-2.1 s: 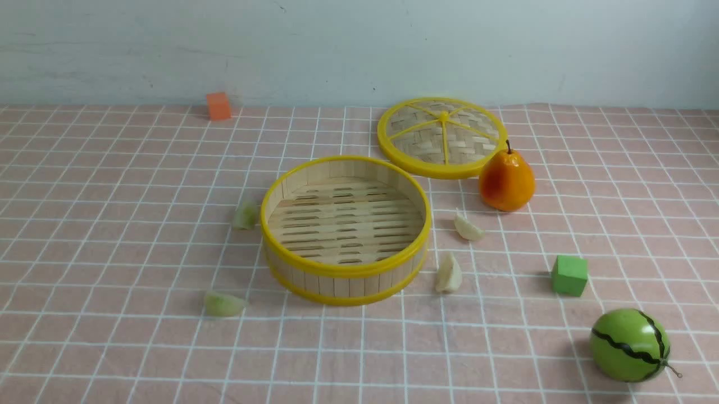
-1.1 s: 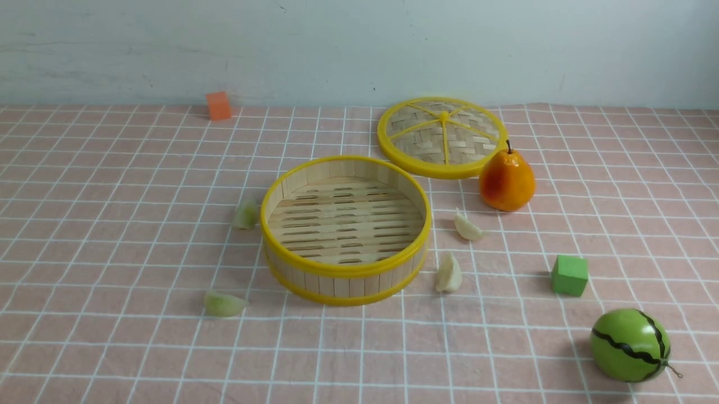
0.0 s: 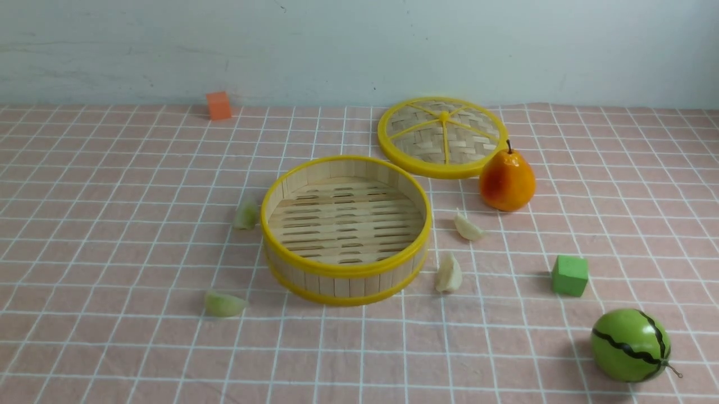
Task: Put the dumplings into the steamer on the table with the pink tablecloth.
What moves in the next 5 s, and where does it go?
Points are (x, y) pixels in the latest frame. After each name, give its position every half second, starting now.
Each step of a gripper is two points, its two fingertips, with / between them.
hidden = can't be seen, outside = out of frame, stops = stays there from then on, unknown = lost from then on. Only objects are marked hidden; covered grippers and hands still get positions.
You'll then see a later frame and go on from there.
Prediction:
pale green dumpling: (247, 215) (247, 215) (247, 215) (244, 213) (246, 188) (273, 174) (302, 206) stops
pale green dumpling: (224, 304) (224, 304) (224, 304) (224, 304) (224, 304) (224, 304) (224, 304) (224, 304) (221, 305) (233, 295) (273, 269)
robot's left gripper: outside (37, 198)/(37, 198) (190, 169)/(191, 168) (218, 203)/(243, 203) (233, 212)/(249, 212) (305, 170)/(321, 171) (247, 157)/(289, 162) (177, 231)/(213, 227) (198, 300)/(235, 286) (216, 222)/(232, 220) (304, 215)/(320, 218)
robot's right gripper: outside outside (614, 367)/(616, 367) (594, 367)/(595, 366) (591, 370)/(593, 369) (587, 366)/(589, 365) (581, 370)/(584, 369) (576, 370)/(579, 370) (571, 364)/(574, 364) stops

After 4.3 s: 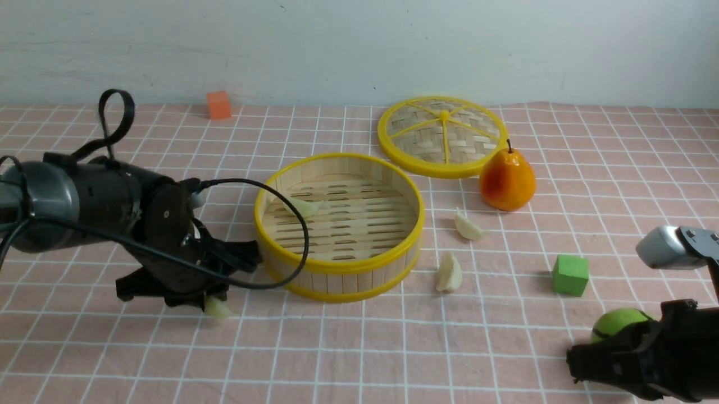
pale green dumpling: (217, 305) (257, 280) (296, 254) (312, 244) stops
white dumpling: (467, 227) (467, 227) (467, 227) (467, 227) (470, 227) (465, 199) (399, 196) (359, 206) stops
white dumpling: (449, 274) (449, 274) (449, 274) (449, 274) (449, 274) (449, 274) (449, 274) (449, 274) (449, 274) (457, 276) (399, 213)
robot's left gripper: (208, 296)/(223, 292) (300, 174)/(315, 175) (285, 216)/(322, 223) (154, 186)/(154, 186) (87, 378)/(87, 378) (85, 360)/(85, 360) (84, 357)/(84, 357) (81, 370)/(81, 370) stops
robot's right gripper: (570, 365)/(573, 364) (567, 362)/(570, 361) (564, 370)/(568, 369) (567, 213)/(576, 212) (469, 218)/(495, 201) (462, 236)/(477, 225) (372, 174)/(390, 165) (337, 186)/(376, 166) (454, 259)/(484, 251) (435, 278)/(460, 276) (413, 221)/(433, 218)

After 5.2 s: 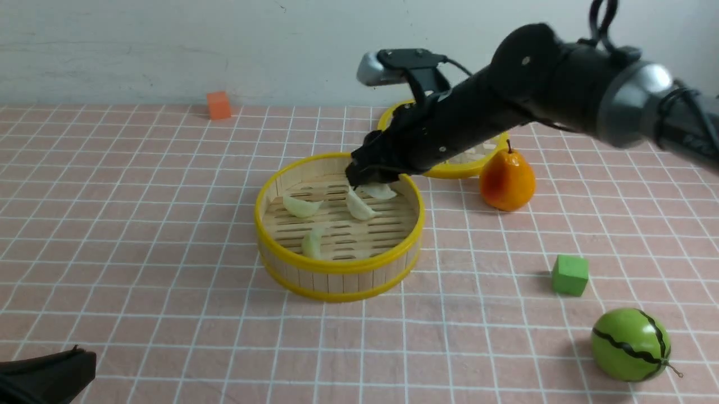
white dumpling: (376, 187) (359, 210) (342, 232) stops
robot's left gripper: (80, 365)/(84, 366) (79, 364)/(84, 366) (79, 364)/(85, 366) (78, 363)/(86, 367) (77, 363)/(87, 367) (75, 367)/(87, 372) (74, 373)/(86, 378) (73, 374)/(86, 379) outside outside outside
robot's right gripper: (349, 180)/(367, 175) (323, 208)/(357, 192) (548, 30)/(549, 30) (618, 308)/(620, 307) outside outside outside stops

